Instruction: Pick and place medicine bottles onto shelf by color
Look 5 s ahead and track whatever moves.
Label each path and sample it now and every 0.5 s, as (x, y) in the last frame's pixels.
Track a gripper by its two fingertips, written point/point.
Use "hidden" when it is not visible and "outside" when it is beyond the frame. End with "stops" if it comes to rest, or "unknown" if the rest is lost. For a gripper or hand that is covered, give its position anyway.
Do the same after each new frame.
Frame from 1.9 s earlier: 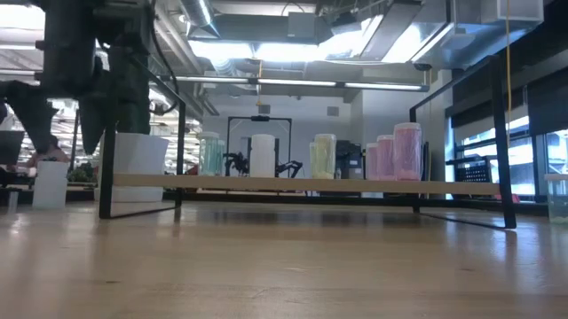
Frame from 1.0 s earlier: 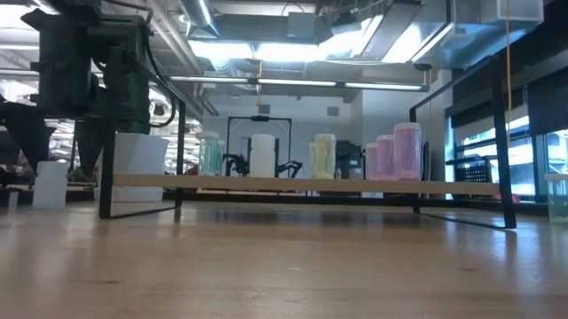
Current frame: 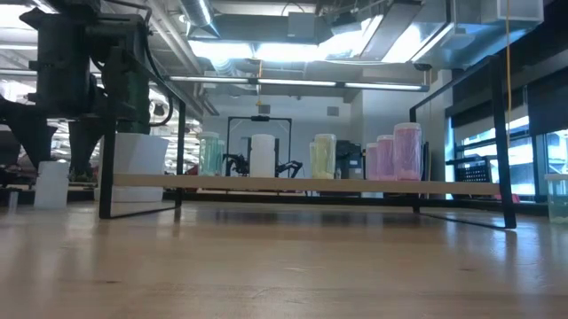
white medicine bottle: (51, 185) (55, 185) (60, 178) (55, 129) hidden hidden hidden hidden hidden (239, 27) (254, 61)
robot's left gripper: (45, 175)/(79, 175) (49, 175)/(73, 175) (52, 174)/(73, 174) (55, 127)/(75, 128) (69, 74)/(85, 72) (85, 41)/(94, 33) outside outside outside (237, 8)/outside (257, 53)/(255, 42)

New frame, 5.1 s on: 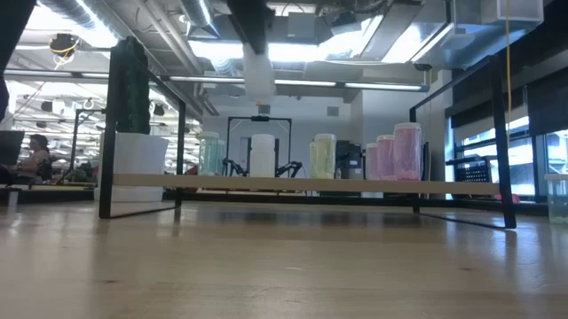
white medicine bottle: (258, 69) (263, 97) (262, 119) (258, 132) (255, 140) (252, 148) stops
robot's left gripper: (260, 60)/(258, 51) (267, 93)/(267, 86) (267, 100)/(269, 94) (254, 129)/(256, 125) (256, 132)/(258, 128) (257, 132)/(261, 127) (259, 122)/(264, 115) (255, 65)/(262, 54) outside outside outside

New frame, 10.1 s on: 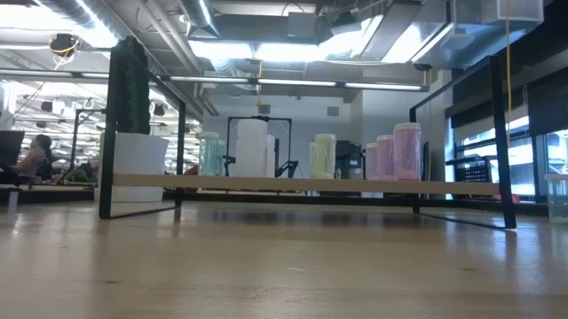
yellow medicine bottle: hidden hidden hidden hidden (541, 87) (450, 82) (336, 75) (335, 124) (331, 140) (329, 141) (330, 146)
robot's right gripper: outside outside outside outside outside (383, 37)/(382, 55) (337, 69)/(339, 80) (337, 123)/(337, 130) (336, 140)/(335, 144) (334, 142)/(333, 147) (333, 145)/(332, 150)

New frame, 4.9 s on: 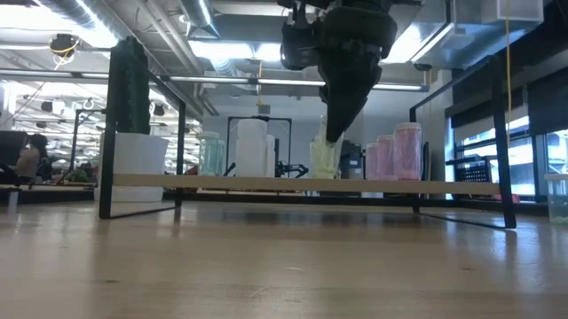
robot's right gripper: (332, 145)/(331, 149) (336, 145)/(335, 151) (339, 145)/(336, 152) (343, 121)/(341, 130) (407, 57)/(404, 72) (501, 18)/(500, 32) outside outside (558, 121)/outside (555, 123)/(565, 125) outside

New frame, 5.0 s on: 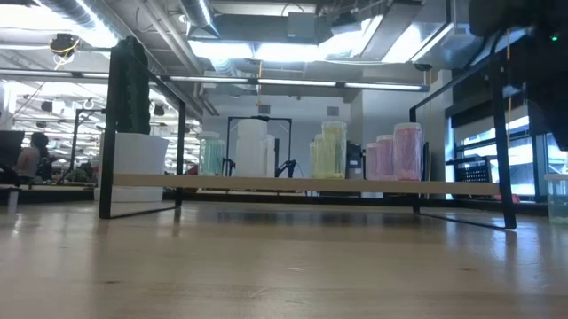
robot's right gripper: outside (548, 152)/(565, 155) (548, 174)/(566, 175) (551, 191)/outside (553, 192)/(565, 188) (553, 191)/(565, 188) (555, 190)/(565, 188) outside outside outside outside

